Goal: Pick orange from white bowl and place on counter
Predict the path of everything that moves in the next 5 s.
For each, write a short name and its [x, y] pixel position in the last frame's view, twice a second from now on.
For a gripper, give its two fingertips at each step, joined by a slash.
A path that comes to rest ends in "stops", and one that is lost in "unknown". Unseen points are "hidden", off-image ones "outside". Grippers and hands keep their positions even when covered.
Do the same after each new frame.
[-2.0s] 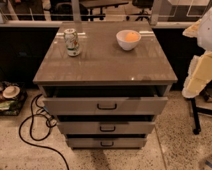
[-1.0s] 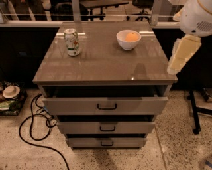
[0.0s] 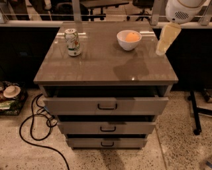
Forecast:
robot gripper: [160, 53]/[167, 8] [161, 46]/[168, 3] [161, 44]/[168, 1] [152, 41]/[159, 4] [142, 40]/[150, 7] [141, 41]/[148, 9] [140, 41]/[147, 11] [139, 38]/[145, 10] [137, 37]/[143, 10] [135, 36]/[141, 11] [135, 37]/[139, 12]

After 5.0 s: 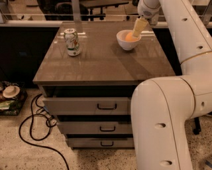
robot gripper: [135, 37]/[139, 12] [138, 32]/[139, 17] [140, 28]/[142, 18] [138, 36]/[139, 19] [137, 43]/[136, 21] [137, 44]/[136, 17] [136, 42]/[135, 19] [135, 44]/[134, 20] [135, 44]/[134, 22] [136, 43]/[135, 21] [138, 41]/[137, 18]

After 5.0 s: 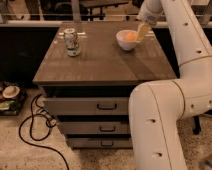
robot gripper: [138, 41]/[137, 18] [138, 40]/[137, 19] [138, 39]/[136, 18] [137, 38]/[135, 17] [137, 37]/[134, 16] [138, 36]/[135, 15] [137, 36]/[134, 16] [135, 37]/[131, 18] [133, 39]/[129, 20] stops

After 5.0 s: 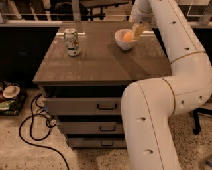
robot gripper: [134, 40]/[129, 21] [136, 38]/[130, 19] [138, 35]/[131, 16] [138, 38]/[130, 20] [137, 39]/[129, 21] [136, 39]/[127, 21] [134, 39]/[126, 20] [134, 39]/[126, 20] [141, 37]/[135, 16] [151, 34]/[149, 11] [161, 31]/[163, 5]

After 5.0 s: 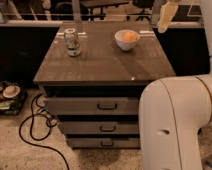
robot gripper: [161, 31]/[163, 5] [155, 32]/[158, 4] [149, 32]/[154, 4] [144, 35]/[147, 5] [139, 37]/[140, 6] [136, 39]/[135, 8] [135, 38]/[135, 12] [135, 37]/[134, 16] [136, 38]/[135, 16] [136, 38]/[135, 15] [135, 37]/[133, 17]

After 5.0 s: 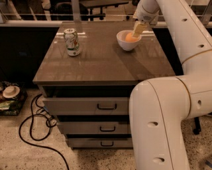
orange: [132, 38] [132, 39] [133, 40] [134, 40] [134, 41] [134, 41] [134, 41] [136, 42] [137, 43] [138, 43] [140, 40]
white bowl: [129, 40] [130, 40] [130, 41] [131, 42] [131, 42] [131, 42] [132, 43] [133, 44] [134, 44] [136, 45] [140, 44]
robot gripper: [135, 37]/[133, 17] [134, 41]/[133, 14] [135, 42]/[132, 15] [136, 42]/[132, 17] [137, 39]/[131, 18] [138, 40]/[131, 21] [140, 44]/[132, 26] [141, 45]/[131, 27] [140, 46]/[130, 29] [136, 47]/[127, 36] [131, 45]/[127, 41]

